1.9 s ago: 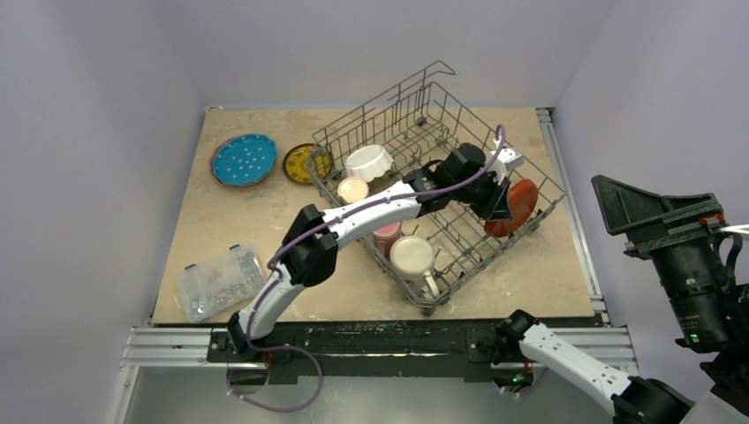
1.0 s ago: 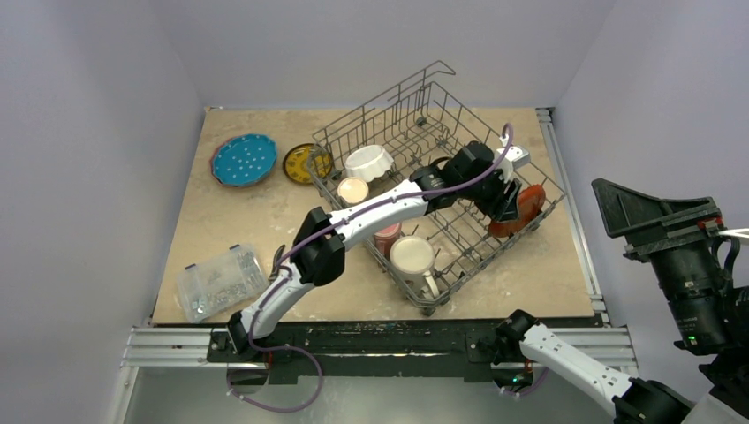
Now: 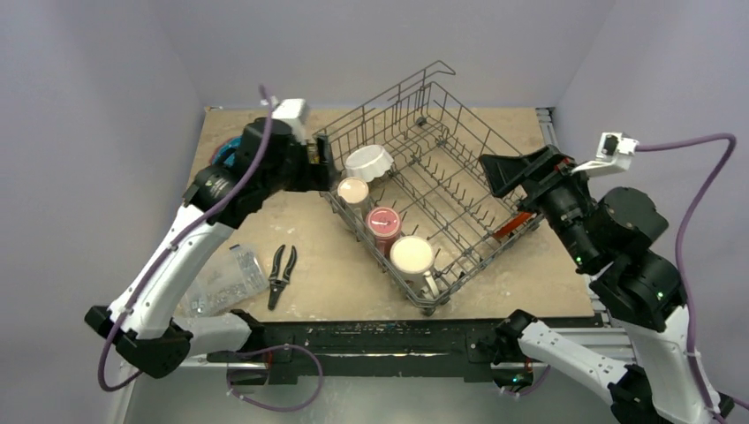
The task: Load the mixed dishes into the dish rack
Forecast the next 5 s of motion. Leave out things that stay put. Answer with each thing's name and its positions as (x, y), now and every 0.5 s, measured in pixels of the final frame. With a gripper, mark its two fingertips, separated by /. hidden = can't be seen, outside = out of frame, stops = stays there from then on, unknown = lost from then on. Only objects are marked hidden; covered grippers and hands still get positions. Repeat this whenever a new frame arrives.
yellow patterned plate: (307, 163) (307, 163) (307, 162) (308, 160) (310, 158) (319, 130) (332, 91) (360, 67) (443, 126) (469, 158) (481, 169)
robot's left gripper: (303, 172)/(335, 173) (253, 190)/(263, 177) (290, 184)/(294, 174) (294, 182)/(296, 178) (300, 176)/(300, 176) (292, 156)/(292, 156) (258, 104)/(258, 103) (343, 89)/(343, 89) (417, 152)/(418, 151) (439, 170)/(439, 170) (407, 171)/(431, 170)
robot's right gripper: (481, 156)/(509, 165) (446, 124)/(482, 131) (438, 105)/(476, 113) (449, 100)/(487, 111) (463, 87)/(505, 95) (475, 92)/(517, 100) (462, 100)/(504, 105) (444, 118)/(480, 123) (464, 145)/(491, 156) (474, 167)/(480, 170) (481, 174)/(482, 175)

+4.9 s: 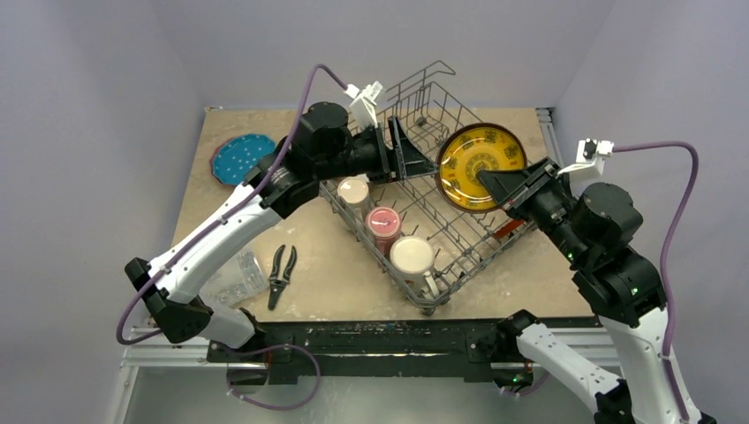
yellow patterned plate: (481, 167) (482, 177) (486, 177) (488, 172) (424, 128) (453, 170) (497, 183) (497, 189) (499, 194) (500, 200) (501, 205)
robot's left gripper: (421, 171)/(436, 168) (414, 186)/(439, 232) (479, 196)/(478, 216) (481, 185)/(481, 186) (418, 157)/(419, 159) (454, 176)/(455, 176) (498, 186)/(499, 186) (497, 196)/(498, 196) (500, 201)/(501, 201) (496, 206)/(498, 209) (481, 197)/(494, 211)
robot's right gripper: (480, 173)/(480, 174) (482, 182)/(483, 183) (484, 184)/(485, 184) (484, 175)/(490, 181) (521, 149)/(544, 160) (539, 151)/(565, 165) (561, 154)/(590, 171) (566, 156)/(599, 173) (567, 157)/(601, 174) (551, 151)/(587, 168) (548, 162)/(582, 177)

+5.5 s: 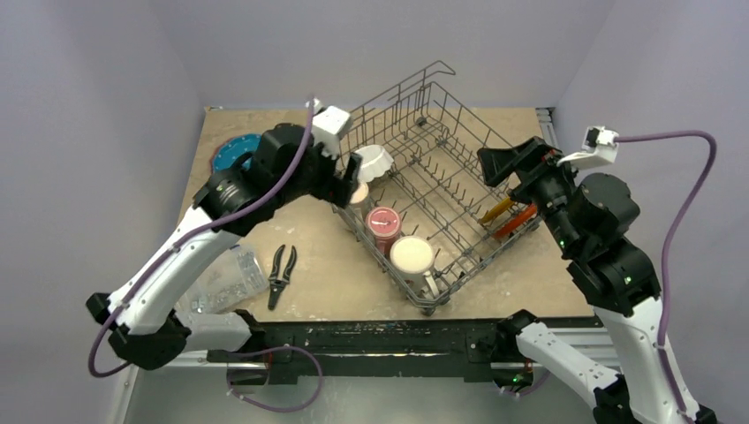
blue dotted plate: (245, 159) (245, 159) (245, 159) (244, 158) (243, 154) (238, 149) (233, 131) (300, 116) (423, 131) (470, 147) (490, 155)
robot's left gripper: (325, 166)/(359, 183) (229, 197)/(260, 197) (246, 169)/(271, 179) (259, 166)/(273, 174) (263, 169)/(264, 170) (256, 163)/(259, 164) (243, 144)/(246, 145) (316, 93)/(319, 94) (422, 135)/(424, 135) (468, 146)/(469, 146) (483, 157)/(484, 157)
robot's right gripper: (481, 149)/(511, 160) (476, 140)/(506, 150) (475, 120)/(511, 131) (476, 116)/(514, 126) (478, 118)/(516, 127) (486, 125)/(523, 133) (478, 126)/(515, 132) (478, 126)/(515, 133) (495, 125)/(532, 135) (504, 132)/(539, 146) (519, 146)/(553, 161)

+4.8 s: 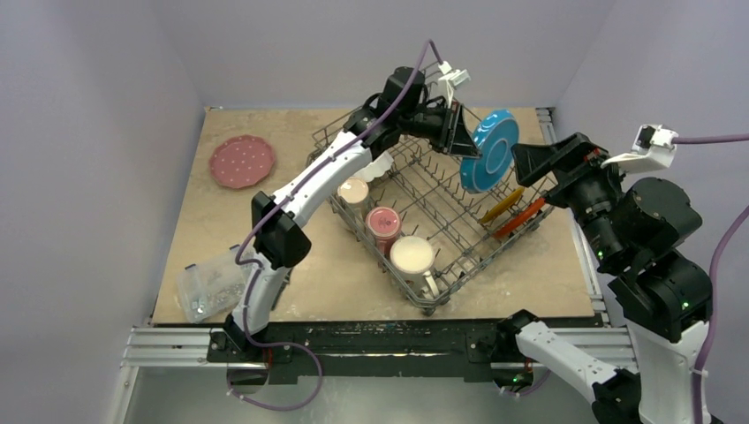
blue dotted plate: (489, 151) (490, 164) (490, 168) (489, 174) (487, 180) stops
pink dotted plate: (242, 162) (242, 162) (242, 162) (242, 162) (242, 162) (242, 162) (242, 162) (242, 162) (241, 162) (234, 168) (231, 176)
robot's left gripper: (480, 152)/(481, 153) (482, 165)/(483, 166) (481, 171)/(482, 172) (478, 174)/(481, 177) (462, 154)/(477, 166) (343, 128)/(374, 136) (217, 178)/(256, 180) (250, 167)/(277, 172) (263, 176)/(278, 179) (261, 178)/(261, 178) (252, 162)/(252, 162)
robot's right gripper: (514, 144)/(547, 159) (521, 150)/(557, 165) (524, 152)/(560, 166) (524, 157)/(561, 172) (524, 162)/(558, 178) (501, 168)/(532, 181) (473, 147)/(505, 159) (458, 122)/(494, 133) (447, 110)/(485, 120) (446, 111)/(484, 119) (452, 114)/(490, 121)

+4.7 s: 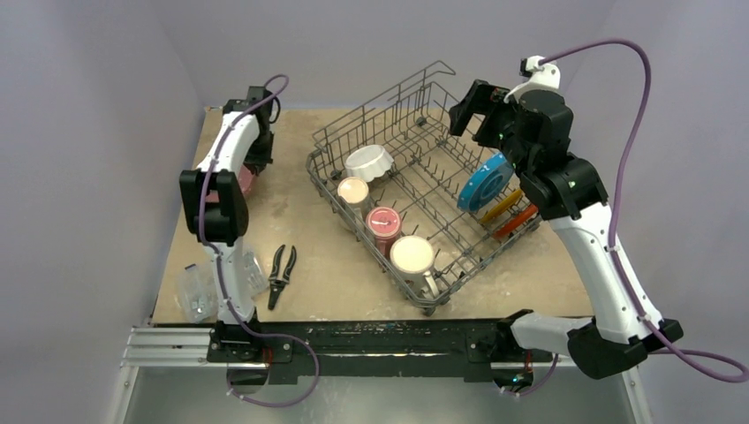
pink dotted plate: (232, 173) (229, 179) (234, 179) (236, 178) (233, 177) (257, 200) (273, 215) (274, 217) (276, 218) (281, 219) (287, 217)
robot's left gripper: (256, 174)/(256, 174) (247, 160)/(247, 160) (249, 158)/(249, 158) (250, 151)/(250, 151) (243, 148)/(243, 148) (259, 175)/(259, 175) (271, 188)/(271, 188) (276, 201)/(276, 201) (279, 212)/(282, 200) (284, 214)/(287, 198) (288, 215)/(289, 211)
robot's right gripper: (451, 109)/(490, 116) (451, 118)/(488, 124) (442, 123)/(480, 125) (422, 130)/(458, 128) (382, 158)/(416, 147) (321, 201)/(351, 179) (281, 250)/(310, 222) (288, 245)/(299, 236) (295, 235)/(300, 230) (298, 230)/(303, 225) (296, 228)/(299, 222)

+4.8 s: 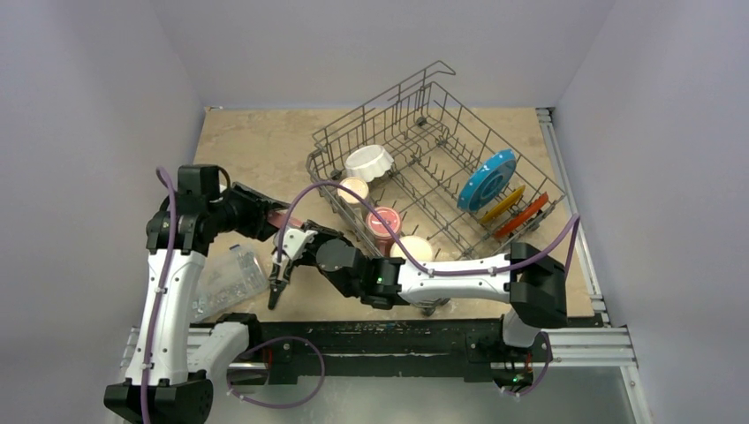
pink dotted plate: (287, 220) (287, 210) (335, 158) (428, 124) (454, 138) (456, 143) (454, 151) (461, 155) stops
robot's left gripper: (287, 220)/(290, 207) (277, 205)/(280, 199) (330, 154)/(334, 153) (427, 119)/(430, 121) (449, 134)/(451, 136) (451, 140)/(453, 142) (450, 149)/(452, 151) (444, 132)/(458, 150) (414, 116)/(434, 135) (301, 112)/(338, 131) (167, 122)/(216, 126)
robot's right gripper: (298, 230)/(301, 225) (281, 243)/(299, 210) (362, 176)/(400, 146) (430, 169)/(474, 158) (465, 180)/(507, 177) (473, 187)/(514, 185) (471, 186)/(514, 184) (470, 189)/(511, 188) (468, 196)/(508, 198) (471, 167)/(514, 171) (544, 119)/(584, 132)

